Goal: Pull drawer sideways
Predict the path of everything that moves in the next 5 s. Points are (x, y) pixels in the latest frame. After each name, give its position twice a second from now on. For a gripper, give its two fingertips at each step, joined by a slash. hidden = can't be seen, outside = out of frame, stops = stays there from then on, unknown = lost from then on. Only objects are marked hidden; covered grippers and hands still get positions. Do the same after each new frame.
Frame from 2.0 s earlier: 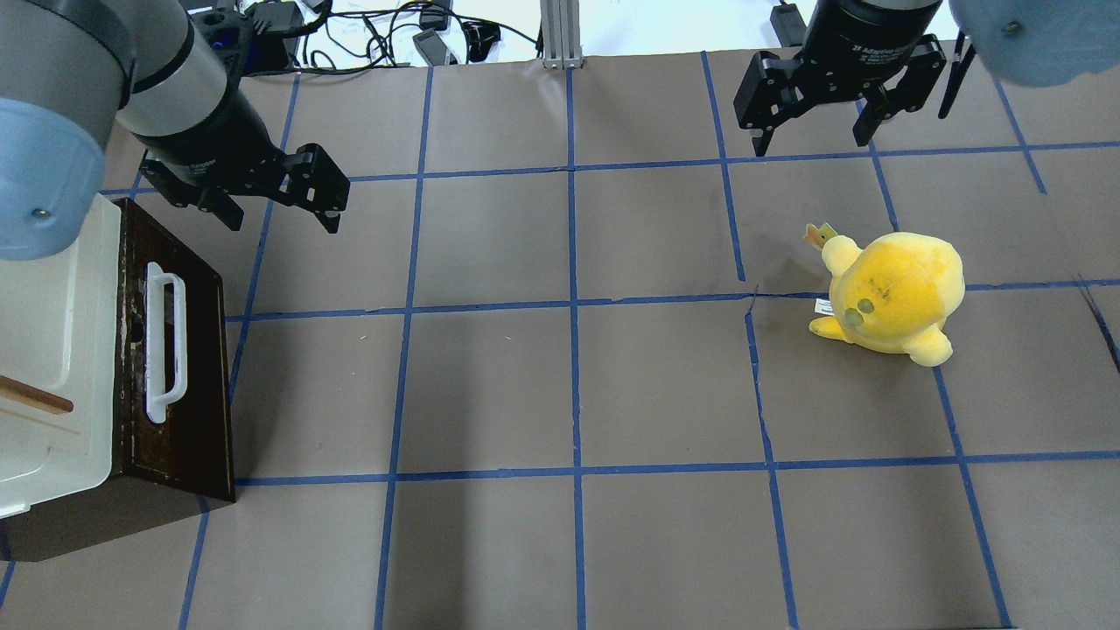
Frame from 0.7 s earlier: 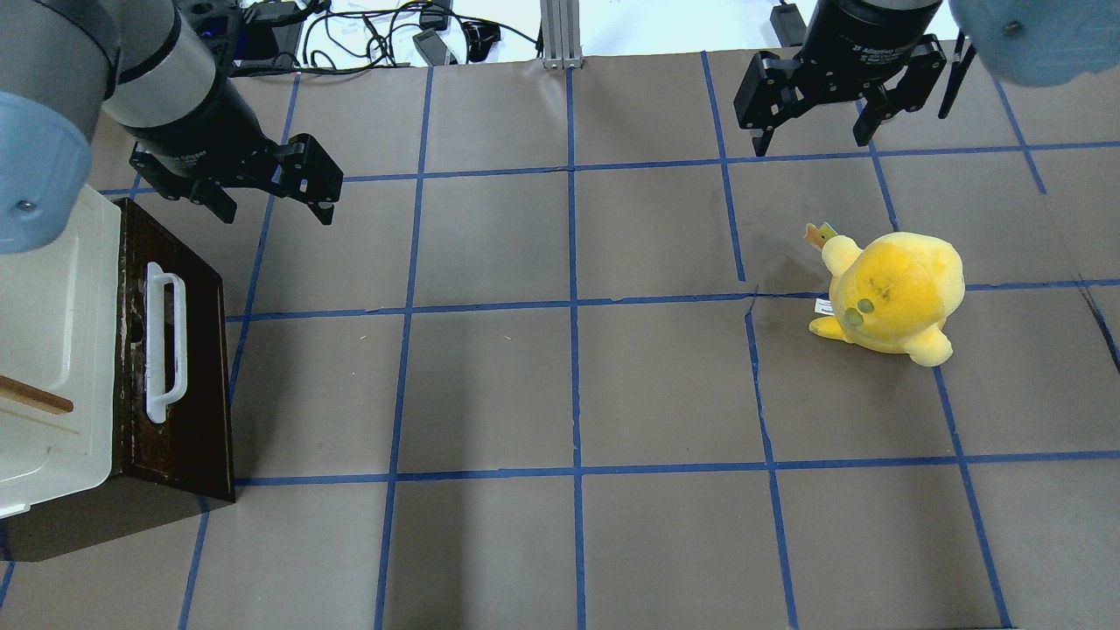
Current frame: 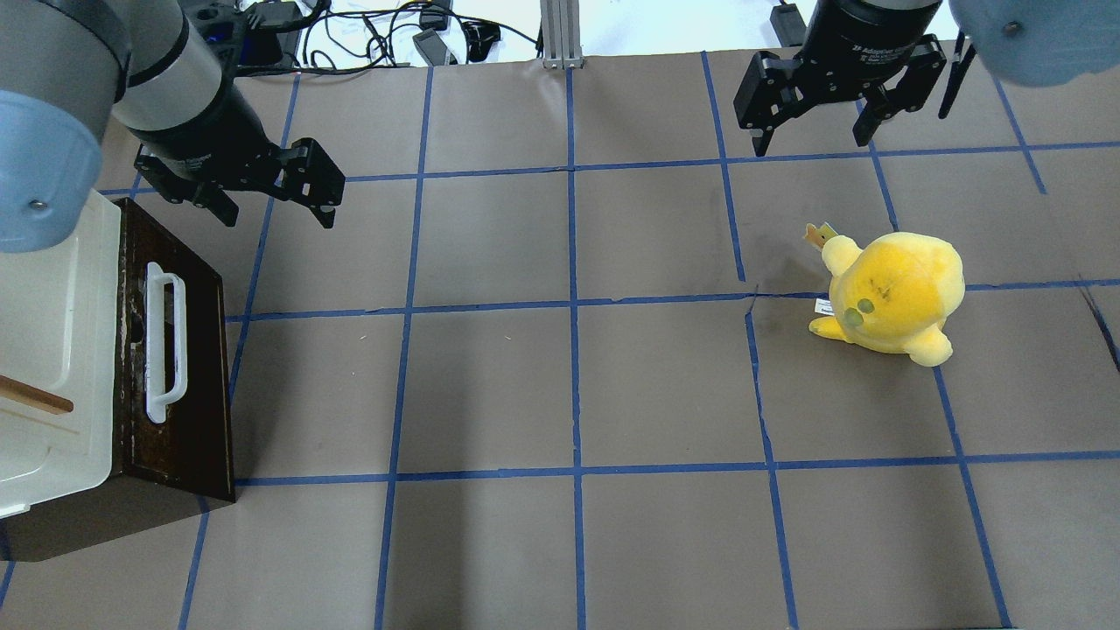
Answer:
robot's left gripper: (241, 220)/(329, 220) (245, 225)/(333, 225) (236, 233)/(324, 233) (227, 241)/(315, 237) (246, 268)/(327, 267) (234, 294)/(312, 294) (204, 299)/(282, 300) (177, 291)/(255, 298) (170, 291)/(238, 299) (170, 297)/(230, 303) (167, 316)/(227, 319)

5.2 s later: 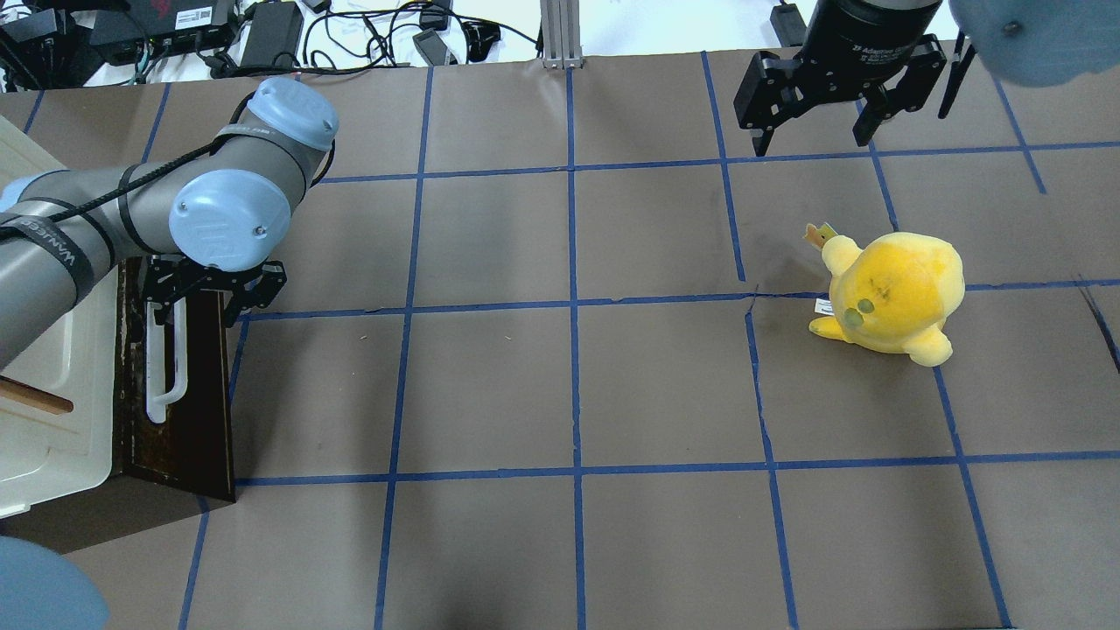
robot's left gripper: (162, 320)/(225, 322) (161, 325)/(221, 326) (163, 329)/(221, 330) (165, 336)/(218, 337) (166, 340)/(217, 341) (166, 341)/(214, 342) (167, 342)/(208, 343) (166, 342)/(203, 343) (169, 344)/(195, 345) stops

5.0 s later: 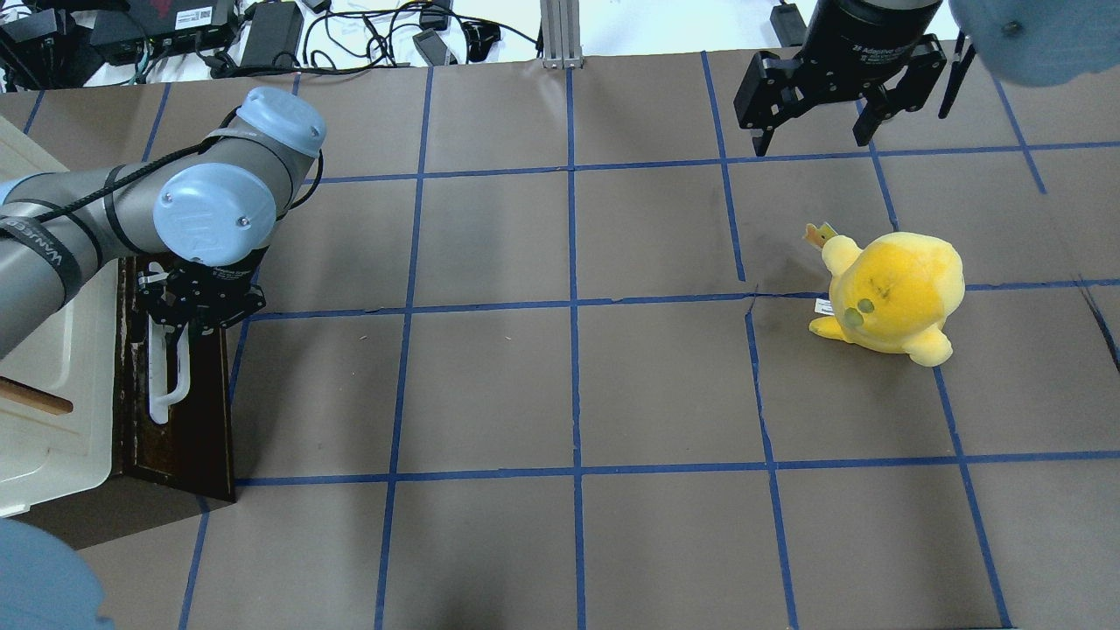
wooden drawer with white handle: (101, 360) (106, 360) (108, 359) (108, 358) (116, 357) (124, 355) (132, 353) (140, 348) stops
robot's left gripper: (173, 344)/(187, 345) (179, 345)/(192, 345) (180, 343)/(194, 344) (178, 343)/(192, 344) (182, 343)/(196, 343) (194, 336)/(208, 336) (205, 334)/(218, 334) (214, 325)/(227, 326) stops

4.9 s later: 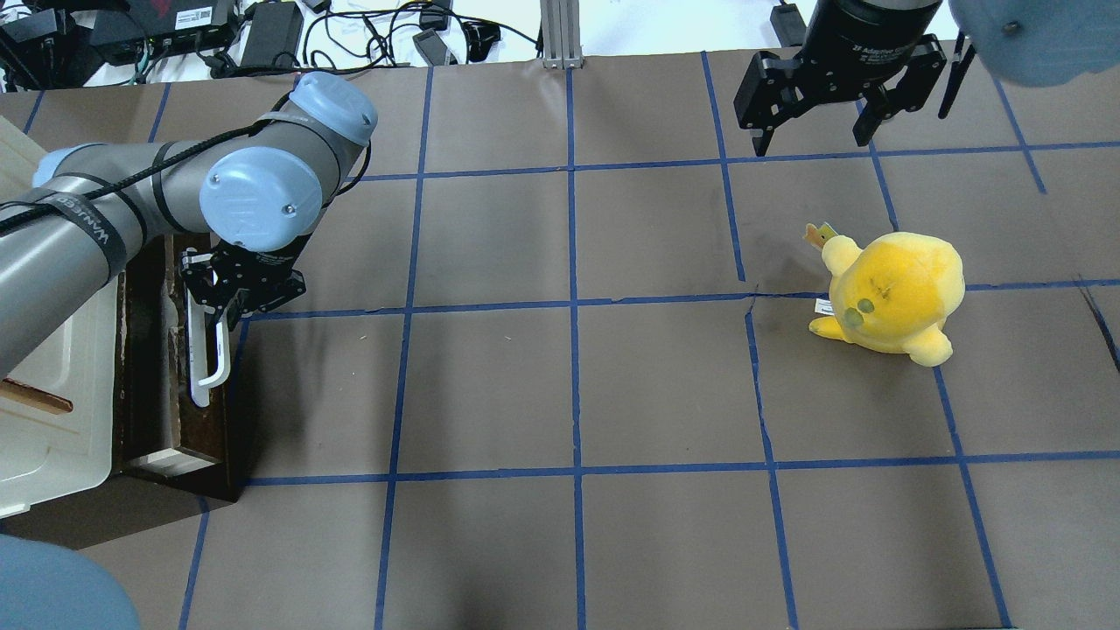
wooden drawer with white handle: (140, 350) (145, 350) (149, 350) (154, 350) (157, 350) (163, 348) (172, 345) (180, 343) (190, 339) stops
robot's left gripper: (212, 325)/(226, 326) (219, 324)/(232, 326) (225, 325)/(238, 326) (229, 327)/(241, 327) (231, 326)/(244, 327) (236, 323)/(249, 323) (248, 318)/(261, 318) (258, 315)/(270, 315) (271, 308)/(283, 308) stops

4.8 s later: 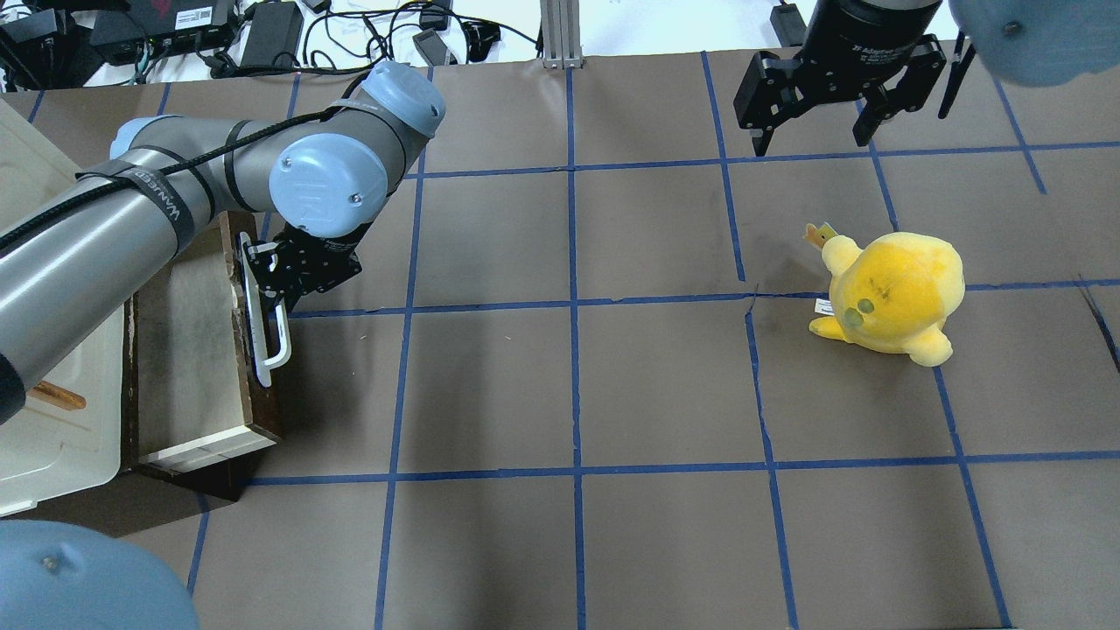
robot's left gripper: (270, 307)/(282, 307) (267, 309)/(279, 309) (274, 304)/(286, 305) (281, 303)/(293, 303) (284, 303)/(296, 303) (285, 303)/(302, 303) (259, 285)/(330, 285) (277, 243)/(359, 236) (266, 174)/(359, 175) (238, 186)/(333, 172) (228, 211)/(319, 206)

